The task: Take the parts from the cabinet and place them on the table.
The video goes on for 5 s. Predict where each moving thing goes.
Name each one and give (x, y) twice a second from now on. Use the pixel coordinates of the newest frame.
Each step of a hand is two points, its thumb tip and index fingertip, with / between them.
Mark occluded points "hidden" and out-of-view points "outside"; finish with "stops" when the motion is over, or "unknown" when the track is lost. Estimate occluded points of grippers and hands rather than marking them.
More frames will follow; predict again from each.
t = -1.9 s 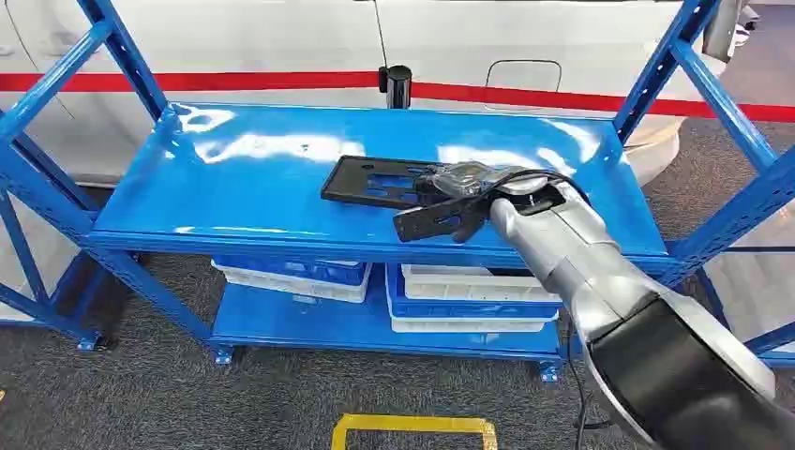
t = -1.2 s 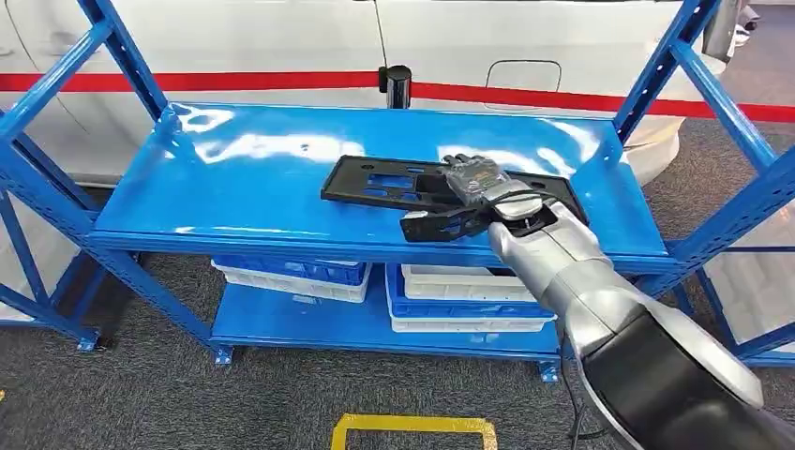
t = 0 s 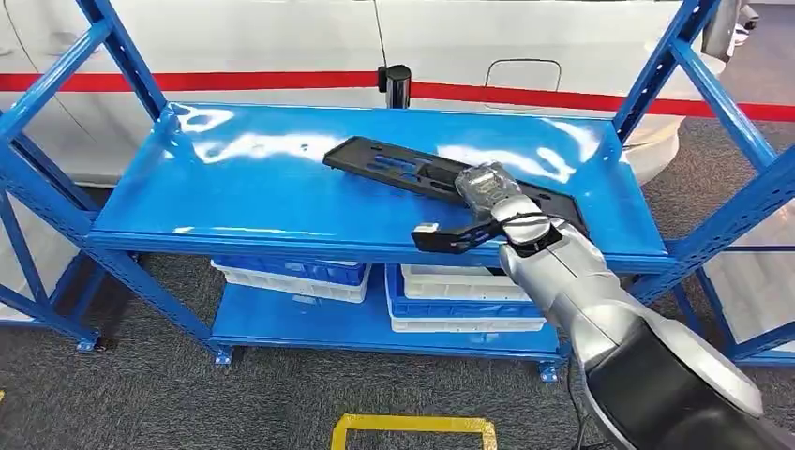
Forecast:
black license plate holder: (457, 184) (443, 109) (443, 134) (443, 150) (441, 151) (442, 155) (443, 159) (440, 155) (437, 150) stops
right robot hand: (467, 203)/(460, 173) (445, 129)/(440, 96) (448, 156)/(445, 122) (449, 172)/(448, 139) (447, 175)/(445, 141) (448, 180)/(447, 146) (450, 185)/(450, 152) (447, 181)/(447, 147) (445, 176)/(444, 143) (445, 174)/(445, 140) (453, 173)/(451, 139)

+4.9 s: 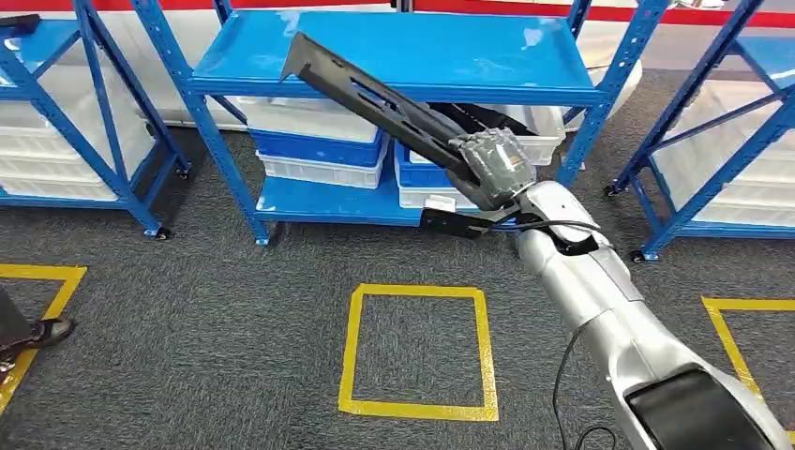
black license plate holder: (441, 145) (446, 149) (449, 147) (453, 148) (452, 148) (452, 149) (456, 151) (496, 167) (539, 183) (526, 177) (478, 158)
right robot hand: (452, 172)/(451, 138) (455, 178)/(453, 144) (458, 175)/(458, 142) (463, 176)/(463, 143) (463, 175)/(462, 143) (463, 176)/(462, 142) (467, 177)/(466, 144) (504, 193)/(504, 160) (544, 210)/(546, 177) (533, 205)/(534, 171) (487, 185)/(485, 152)

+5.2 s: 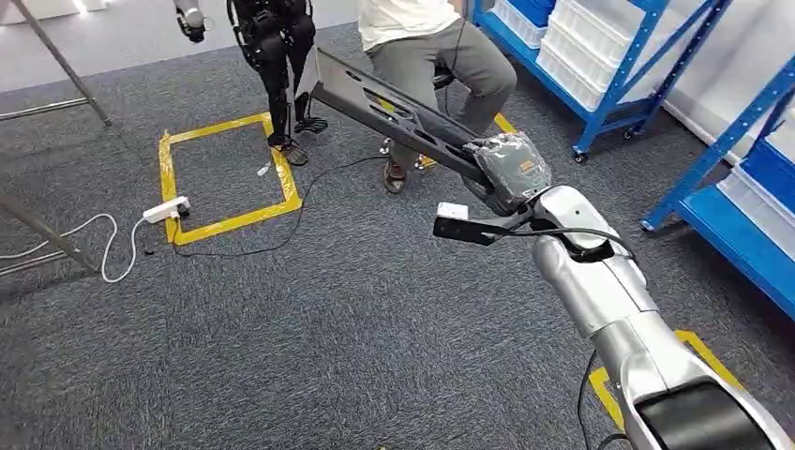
black license plate holder: (458, 150) (463, 150) (463, 149) (464, 151) (463, 152) (412, 155) (390, 155) (382, 153) (379, 155) (368, 159) (362, 169)
right robot hand: (468, 177)/(466, 144) (473, 177)/(470, 144) (473, 177)/(471, 145) (474, 180)/(471, 147) (473, 180)/(470, 148) (424, 184)/(421, 151) (403, 183)/(399, 151) (396, 181)/(392, 149) (394, 183)/(388, 151) (383, 187)/(376, 156) (377, 195)/(369, 164)

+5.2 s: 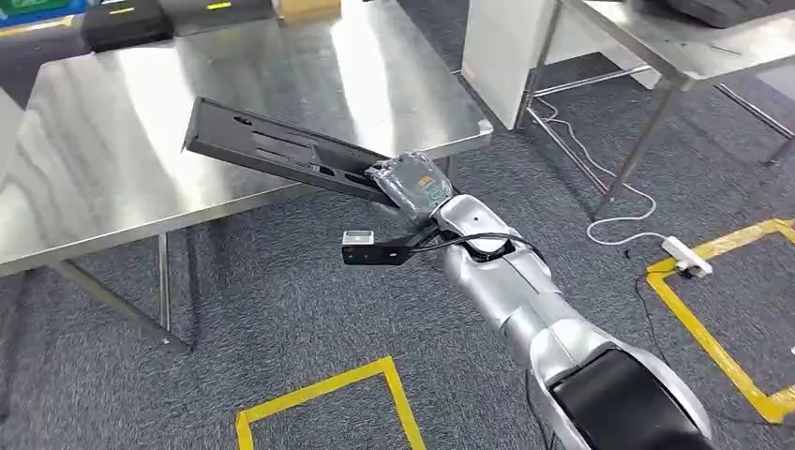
black license plate holder: (360, 173) (360, 174) (345, 185) (351, 186) (353, 186) (359, 184) (366, 178) (377, 168) (408, 151) (429, 141) (445, 149)
right robot hand: (375, 199)/(366, 168) (375, 200)/(368, 169) (363, 210)/(354, 180) (367, 210)/(358, 180) (369, 210)/(360, 180) (376, 209)/(367, 179) (382, 204)/(374, 173) (394, 195)/(386, 164) (426, 178)/(419, 147) (446, 168)/(440, 137) (458, 175)/(452, 144)

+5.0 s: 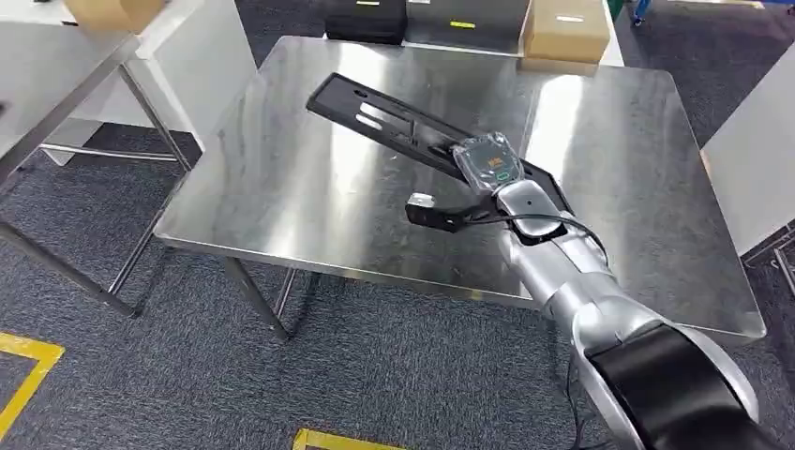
black license plate holder: (445, 149) (449, 169) (454, 189) (452, 208) (446, 228) (440, 247) (443, 240) (446, 241) (447, 243) stops
right robot hand: (458, 175)/(452, 144) (462, 178)/(455, 140) (466, 180)/(457, 135) (485, 170)/(481, 130) (516, 152)/(520, 124) (547, 133)/(558, 118) (620, 128)/(637, 116) outside outside outside outside

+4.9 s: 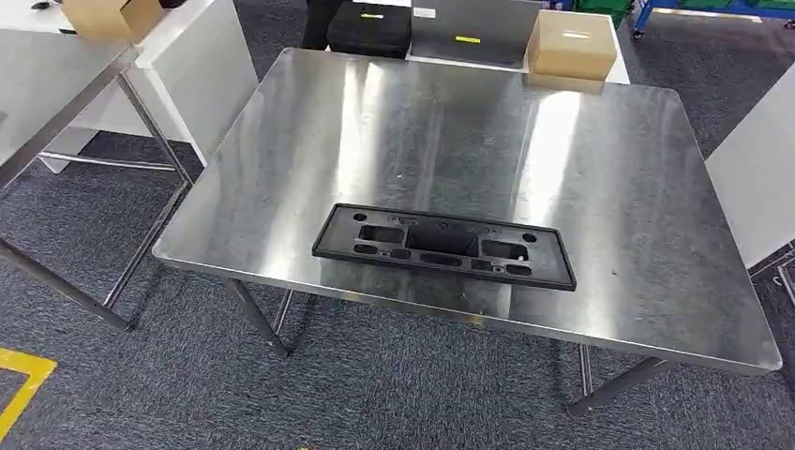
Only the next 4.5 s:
black license plate holder: (443, 246) (426, 237) (418, 217) (410, 192) (318, 190) hidden hidden hidden hidden hidden
human hand on the left: outside (229, 46)/(225, 52) (161, 100)/(156, 107) (116, 125)/(111, 134) outside outside outside outside outside outside
human hand on the right: outside (266, 40)/(269, 52) (271, 88)/(284, 103) (302, 152)/(327, 154) (215, 186)/(254, 176) outside outside outside outside outside

